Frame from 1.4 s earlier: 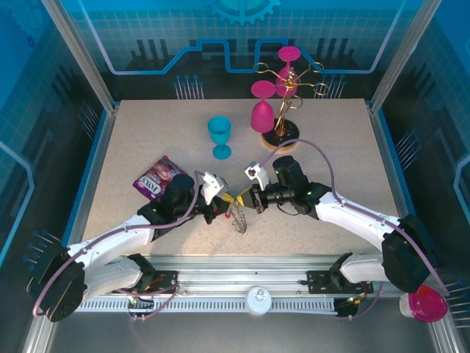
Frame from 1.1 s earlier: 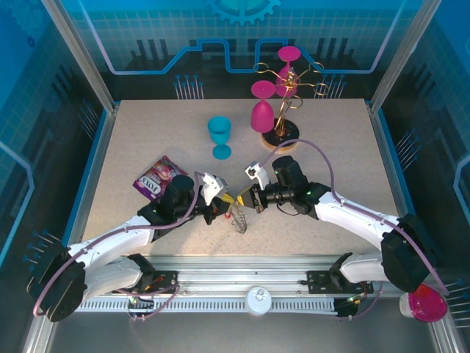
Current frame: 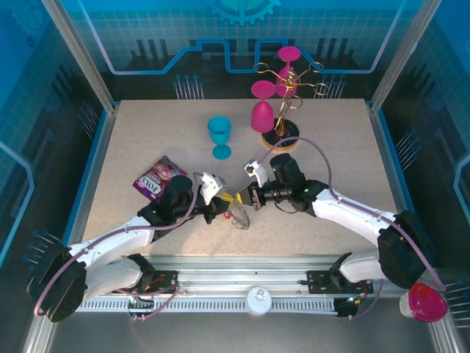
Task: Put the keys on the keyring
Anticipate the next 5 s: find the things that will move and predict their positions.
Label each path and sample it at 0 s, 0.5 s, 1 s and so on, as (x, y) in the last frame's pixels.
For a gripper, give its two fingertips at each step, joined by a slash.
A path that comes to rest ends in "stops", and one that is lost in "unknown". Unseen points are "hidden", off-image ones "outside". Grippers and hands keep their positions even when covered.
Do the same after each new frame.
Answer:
key with red tag: (227, 215) (226, 215) (226, 215) (229, 215) (228, 208) (230, 207) (232, 209) stops
key with yellow tag: (239, 198) (238, 198) (237, 198) (239, 197) (236, 202) (234, 205) stops
robot's right gripper: (237, 195)/(238, 195) (237, 195)/(237, 195) (236, 196)/(236, 196) (238, 194)/(242, 191) (248, 190)/(252, 185) (239, 203)/(240, 195) (240, 206)/(240, 200) (240, 207)/(240, 201) (239, 205)/(239, 205) (239, 207)/(239, 204) (239, 204)/(239, 197)

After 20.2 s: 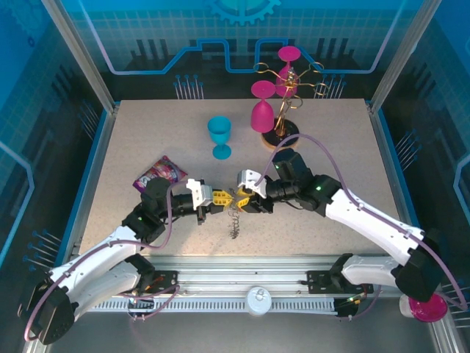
robot's left gripper: (232, 199)/(232, 199) (233, 200)/(233, 200) (232, 199)/(232, 202) (230, 200)/(231, 203) (232, 199)/(233, 203) (232, 202)/(232, 202) (234, 199)/(234, 199) (233, 193)/(233, 193) (233, 189)/(233, 189) stops

